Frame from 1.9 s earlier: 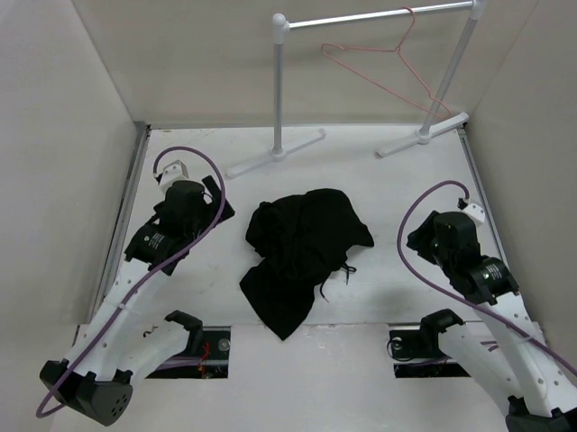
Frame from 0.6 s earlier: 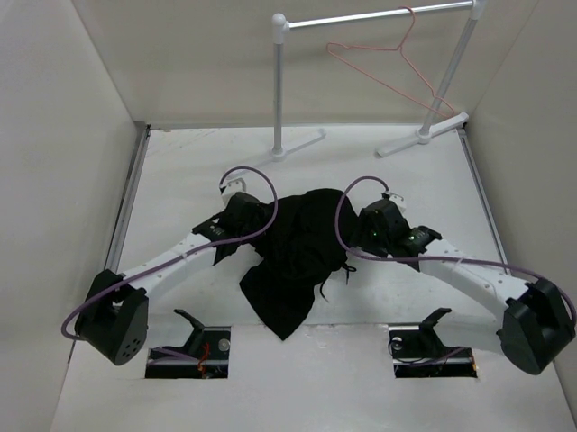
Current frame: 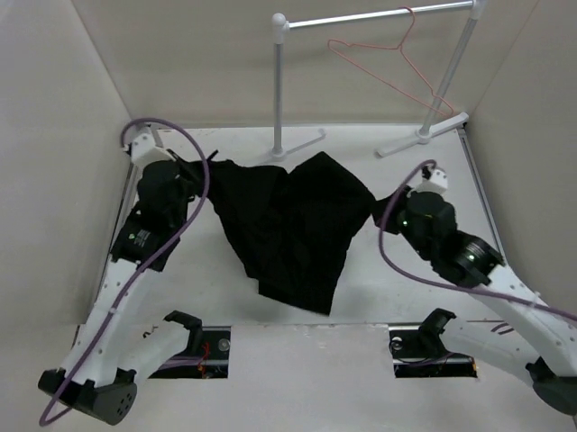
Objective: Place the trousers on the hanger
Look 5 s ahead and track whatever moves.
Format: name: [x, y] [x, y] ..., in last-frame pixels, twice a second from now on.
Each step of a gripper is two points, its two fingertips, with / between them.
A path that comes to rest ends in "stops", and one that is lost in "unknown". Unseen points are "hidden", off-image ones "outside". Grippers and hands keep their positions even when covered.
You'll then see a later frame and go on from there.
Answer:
black trousers: [290, 225] [262, 225] [299, 227] [324, 256] [319, 268] [317, 270] [332, 263] [339, 262] [336, 252] [295, 243] [298, 252]
robot's left gripper: [192, 165]/[194, 164] [106, 143]/[109, 140] [274, 145]/[277, 145] [175, 150]/[187, 140] [259, 232]/[284, 232] [260, 278]/[279, 280] [273, 286]/[279, 286] [322, 271]/[345, 283] [306, 246]/[308, 247] [167, 216]/[173, 210] [234, 184]/[257, 177]
robot's right gripper: [371, 203]/[371, 203] [422, 202]/[422, 202] [408, 186]/[408, 186] [221, 259]/[247, 239] [381, 208]/[397, 217] [378, 255]/[387, 263] [402, 219]/[402, 219] [398, 237]/[398, 237] [402, 236]/[402, 236] [346, 282]/[348, 282] [392, 252]/[392, 252]

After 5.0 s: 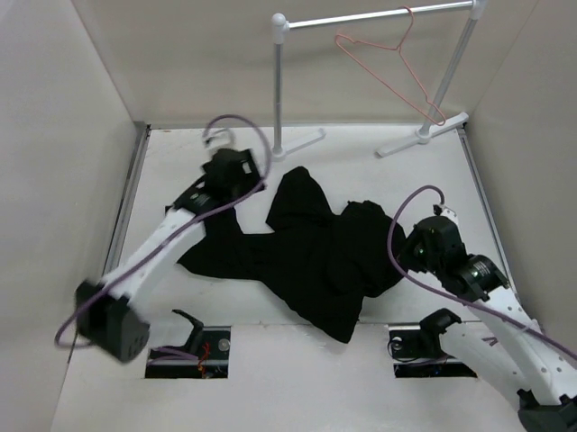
black trousers: [298, 252] [296, 252] [294, 248] [323, 239] [331, 249] [331, 247] [331, 247] [331, 247] [316, 242] [303, 254] [301, 253]
robot's left gripper: [235, 184]/[258, 177] [285, 183]/[300, 182] [239, 159]/[241, 159] [171, 147]/[173, 146] [199, 156]/[220, 146] [175, 167]/[191, 154] [211, 161]/[226, 152] [213, 168]/[215, 166] [152, 147]/[153, 146] [127, 183]/[129, 181] [132, 177]/[133, 176]
robot's right gripper: [392, 252]/[392, 252] [400, 253]/[416, 269] [404, 223]/[404, 223] [438, 207]/[438, 207] [426, 201]/[426, 201] [419, 203]/[419, 203] [409, 215]/[410, 215] [408, 216]/[408, 216] [405, 218]/[405, 218] [393, 224]/[411, 234] [430, 216]/[445, 232]

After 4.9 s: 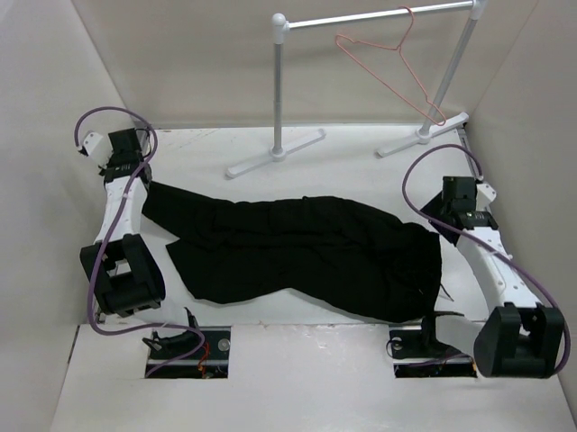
black trousers: [301, 253] [301, 253] [298, 250] [314, 262] [316, 240] [317, 221] [317, 221] [317, 221] [317, 221] [313, 219] [306, 219]
robot's left gripper: [130, 177]/[131, 175] [136, 177]/[137, 175] [104, 162]/[105, 159] [76, 171]/[78, 169] [130, 151]/[131, 149] [152, 156]/[170, 141] [185, 226]/[197, 216] [251, 222]/[263, 219] [251, 228]/[258, 227] [217, 215]/[219, 214] [182, 254]/[183, 253]
robot's right gripper: [428, 213]/[444, 229] [430, 236]/[431, 237] [466, 222]/[466, 222] [471, 216]/[471, 216] [464, 191]/[464, 191] [453, 164]/[465, 182] [396, 199]/[397, 200] [398, 229]/[401, 231] [398, 236]/[406, 241] [404, 233]/[414, 241] [417, 239]/[429, 253]

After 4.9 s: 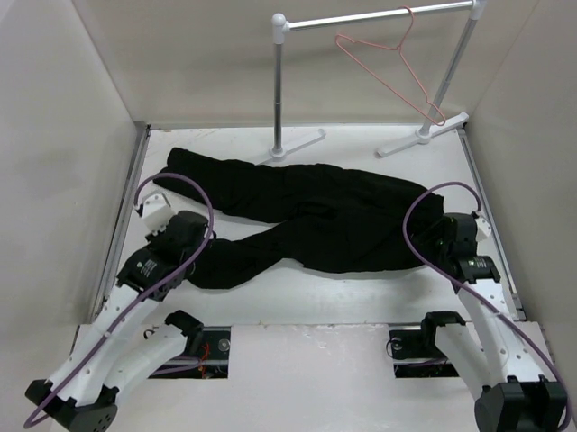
robot's left gripper: [182, 238]/[184, 237] [202, 265]/[210, 261] [171, 250]/[193, 235] [148, 272]/[157, 249] [167, 253]/[168, 251] [125, 194]/[132, 174] [173, 208]/[187, 190] [177, 187]/[189, 177] [179, 191]/[186, 186] [173, 194]/[174, 193] [118, 182]/[119, 180]
robot's right gripper: [417, 238]/[430, 252] [412, 236]/[428, 253] [402, 230]/[406, 233] [381, 232]/[397, 243] [379, 238]/[385, 242] [397, 239]/[411, 251] [400, 242]/[407, 247] [395, 243]/[403, 249] [392, 240]/[404, 249] [394, 238]/[410, 251] [410, 229]/[424, 243]

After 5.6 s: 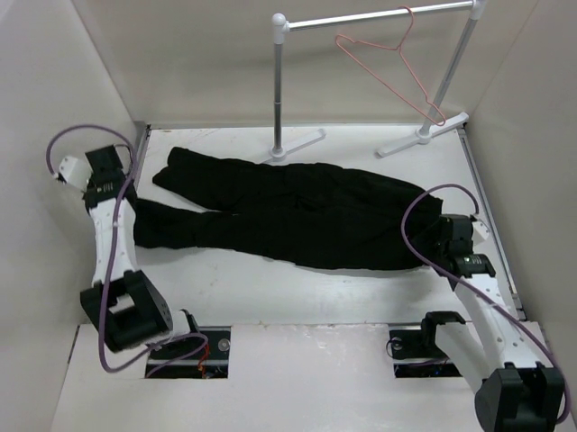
robot's left gripper: [118, 196]/[119, 194] [131, 196]/[139, 183] [138, 254]/[146, 237] [153, 282]/[158, 266] [143, 261]/[143, 260] [139, 247]/[140, 246] [127, 248]/[130, 236] [146, 268]/[150, 257] [140, 258]/[140, 257] [87, 241]/[88, 239] [110, 186]/[111, 185]
robot's right gripper: [416, 240]/[431, 258] [418, 258]/[424, 266] [442, 241]/[443, 242] [434, 243]/[435, 245] [432, 247]/[443, 267] [433, 262]/[433, 262] [433, 252]/[433, 252] [426, 255]/[426, 255] [427, 256]/[427, 256] [424, 265]/[424, 265] [424, 273]/[424, 273]

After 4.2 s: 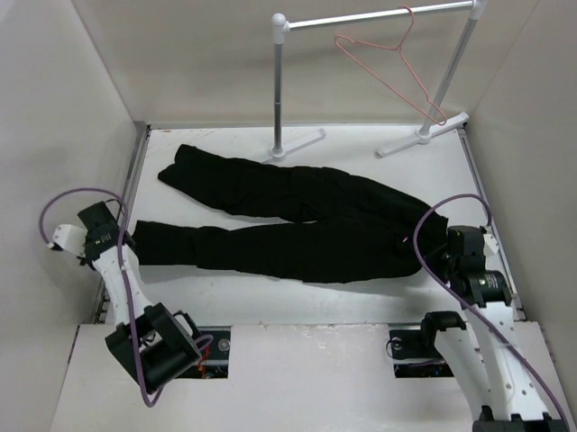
black trousers: [294, 224] [295, 219] [297, 214] [301, 202] [303, 200] [305, 199] [302, 202] [292, 218] [284, 229] [284, 229] [289, 229]
robot's left gripper: [113, 260]/[114, 259] [93, 236]/[94, 234] [117, 154]/[118, 152] [144, 126]/[145, 125] [159, 135]/[171, 126] [131, 169]/[145, 152] [192, 174]/[199, 166] [142, 223]/[148, 211] [181, 189]/[193, 174] [299, 216]/[315, 212] [269, 230]/[284, 225]
robot's right gripper: [425, 258]/[425, 258] [423, 273]/[423, 273] [429, 268]/[429, 268] [441, 213]/[441, 213] [436, 193]/[443, 206] [437, 185]/[445, 198] [417, 222]/[419, 224] [417, 238]/[419, 240] [423, 196]/[436, 213] [433, 204]/[439, 211] [446, 201]/[446, 202]

